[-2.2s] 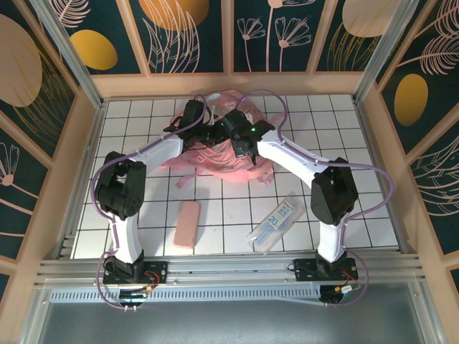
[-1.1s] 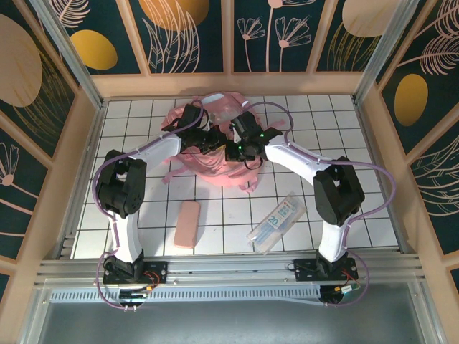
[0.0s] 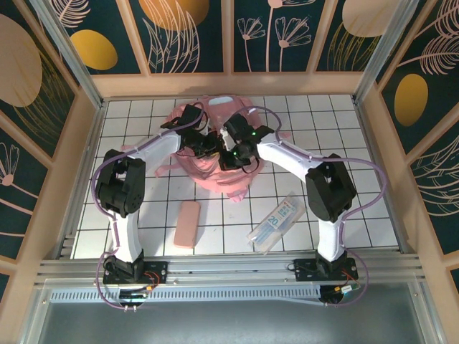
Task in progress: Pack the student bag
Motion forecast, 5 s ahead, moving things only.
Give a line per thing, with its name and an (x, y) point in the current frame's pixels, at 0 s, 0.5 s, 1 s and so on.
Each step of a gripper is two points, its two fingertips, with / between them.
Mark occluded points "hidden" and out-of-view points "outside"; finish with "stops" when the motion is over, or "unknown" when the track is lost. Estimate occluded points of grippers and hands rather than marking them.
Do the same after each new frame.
pink backpack: (219, 145) (219, 138) (220, 137) (221, 137) (229, 134) (238, 129) (239, 129) (237, 131) (235, 132) (236, 134) (239, 139)
robot's left gripper: (222, 150)/(222, 150) (229, 133)/(229, 133) (231, 133)/(231, 133) (233, 133)/(233, 133) (232, 131)/(232, 131) (229, 116)/(234, 117) (229, 150)/(235, 152) (230, 151)/(237, 151) (235, 152)/(239, 152) (237, 152)/(237, 152) (220, 155)/(220, 155)
robot's right gripper: (221, 169)/(221, 169) (213, 187)/(219, 184) (259, 133)/(265, 136) (245, 132)/(251, 137) (245, 130)/(246, 130) (243, 129)/(244, 129) (239, 133)/(239, 133) (239, 135)/(239, 136) (237, 138)/(237, 138) (239, 137)/(239, 137) (247, 137)/(247, 137)

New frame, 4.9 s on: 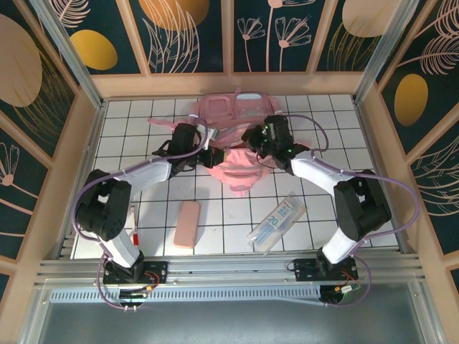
pink backpack: (238, 138) (242, 140) (243, 145) (245, 146) (244, 148) (240, 148) (239, 148) (237, 149) (235, 149) (233, 150) (232, 150)
clear plastic pencil box: (277, 223) (277, 223) (277, 223) (277, 223) (277, 223) (277, 223) (277, 223) (276, 223) (276, 223) (267, 213) (254, 195)
robot's left gripper: (224, 155)/(224, 155) (206, 149)/(206, 149) (194, 137)/(195, 137) (177, 130)/(197, 136) (220, 122)/(234, 145) (228, 123)/(229, 125) (228, 117)/(229, 118) (225, 118)/(227, 119) (223, 117)/(225, 119) (216, 118)/(217, 119) (217, 119)/(218, 121)
robot's right gripper: (244, 137)/(244, 137) (259, 128)/(260, 129) (257, 121)/(257, 121) (257, 118)/(257, 118) (250, 118)/(250, 118) (246, 122)/(249, 127) (285, 190)/(304, 207) (267, 207)/(286, 218) (269, 210)/(285, 219) (276, 210)/(281, 213) (269, 193)/(269, 193)

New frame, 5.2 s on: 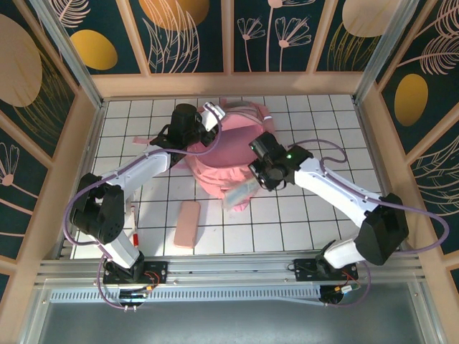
clear plastic pencil box: (249, 188) (238, 159) (232, 152) (231, 154) (223, 145) (217, 137) (216, 134) stops
robot's right gripper: (258, 176)/(258, 176) (246, 146)/(246, 146) (237, 126)/(245, 143) (244, 148)/(252, 161) (228, 141)/(229, 141) (220, 124)/(220, 125) (228, 123)/(231, 131) (204, 187)/(228, 186) (191, 203)/(217, 205) (189, 202)/(214, 206) (188, 203)/(213, 206)

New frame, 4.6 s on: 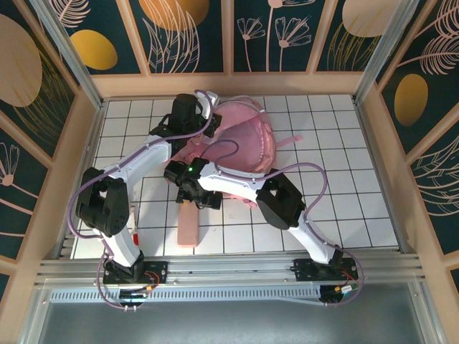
pink rectangular case: (188, 224) (188, 224) (188, 224) (186, 224) (190, 224) (202, 218) (224, 183) (241, 155) (236, 150) hidden hidden
robot's left gripper: (216, 115)/(218, 116) (218, 115)/(219, 116) (218, 115)/(219, 116) (217, 115)/(219, 115) (217, 114)/(219, 115) (214, 116)/(216, 117) (216, 119)/(218, 120) (217, 124)/(219, 124) (219, 118)/(226, 121) (181, 137)/(193, 138) (179, 160)/(184, 159)
robot's right gripper: (189, 202)/(214, 206) (187, 205)/(212, 207) (180, 210)/(206, 208) (177, 212)/(203, 208) (181, 215)/(205, 211) (196, 214)/(213, 212) (232, 176)/(247, 185) (246, 136)/(255, 149) (246, 133)/(258, 151) (258, 151)/(276, 160) (204, 156)/(221, 151)

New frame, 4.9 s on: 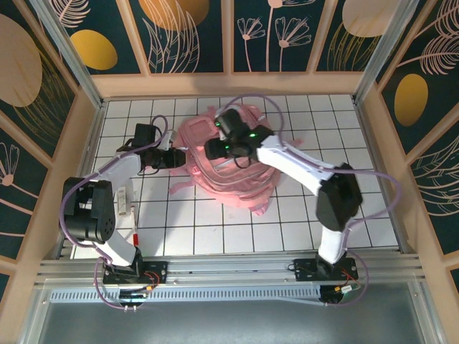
pink backpack: (229, 156) (229, 154) (233, 150) (237, 151) (239, 153) (240, 154) (240, 155) (240, 155) (237, 155) (232, 153) (229, 150)
robot's left gripper: (180, 160)/(185, 160) (180, 158)/(186, 158) (185, 156)/(191, 164) (199, 154)/(202, 163) (203, 144)/(207, 153) (204, 151)/(206, 154) (205, 154)/(207, 159) (208, 153)/(208, 153) (205, 157)/(205, 157) (208, 165)/(208, 165) (215, 171)/(215, 171)
robot's right gripper: (210, 151)/(227, 148) (213, 160)/(223, 156) (221, 153)/(221, 153) (229, 143)/(229, 143) (227, 144)/(227, 144) (226, 144)/(226, 144) (226, 147)/(226, 147) (225, 146)/(225, 146) (223, 150)/(223, 149) (213, 155)/(213, 155) (211, 153)/(211, 153)

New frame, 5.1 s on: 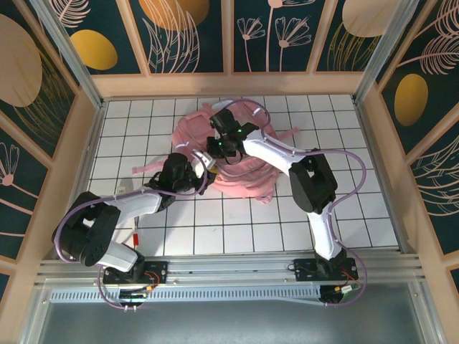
pink backpack: (229, 149) (230, 147) (231, 145) (234, 145) (239, 154) (239, 158) (240, 158) (242, 157) (243, 156) (239, 156) (235, 156)
robot's left gripper: (217, 173)/(218, 173) (233, 191)/(233, 191) (212, 157)/(220, 162) (203, 163)/(206, 175) (212, 150)/(213, 163) (217, 165)/(216, 181) (226, 166)/(226, 177) (228, 173)/(228, 173) (235, 176)/(235, 176) (235, 177)/(235, 178) (230, 174)/(230, 174)
robot's right gripper: (210, 153)/(210, 153) (206, 142)/(206, 142) (209, 142)/(209, 142) (225, 147)/(225, 147) (229, 158)/(229, 158) (231, 159)/(231, 159) (232, 159)/(232, 159) (232, 154)/(242, 153) (248, 191)/(255, 193) (253, 187)/(261, 189) (259, 184)/(260, 184)

